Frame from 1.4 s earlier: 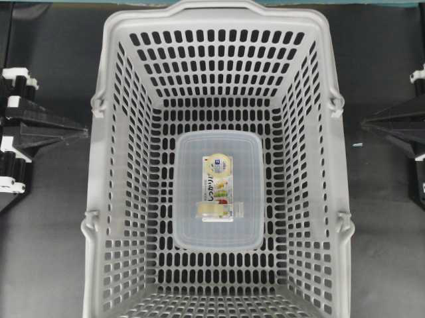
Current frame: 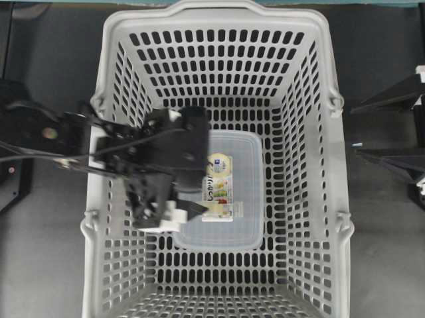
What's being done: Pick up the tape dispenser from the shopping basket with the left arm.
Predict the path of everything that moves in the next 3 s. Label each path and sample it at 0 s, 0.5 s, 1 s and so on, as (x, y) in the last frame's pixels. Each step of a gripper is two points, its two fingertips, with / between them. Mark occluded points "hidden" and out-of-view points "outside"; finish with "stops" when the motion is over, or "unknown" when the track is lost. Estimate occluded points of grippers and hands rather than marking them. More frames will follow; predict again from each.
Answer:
clear tape dispenser with yellowish tape: (220, 210) (220, 210) (221, 207) (226, 190) (229, 179) stops
left gripper: (205, 164)/(209, 209) (209, 165)/(212, 218) (212, 178)/(213, 214) (218, 170)/(219, 201) (221, 165)/(222, 193) stops

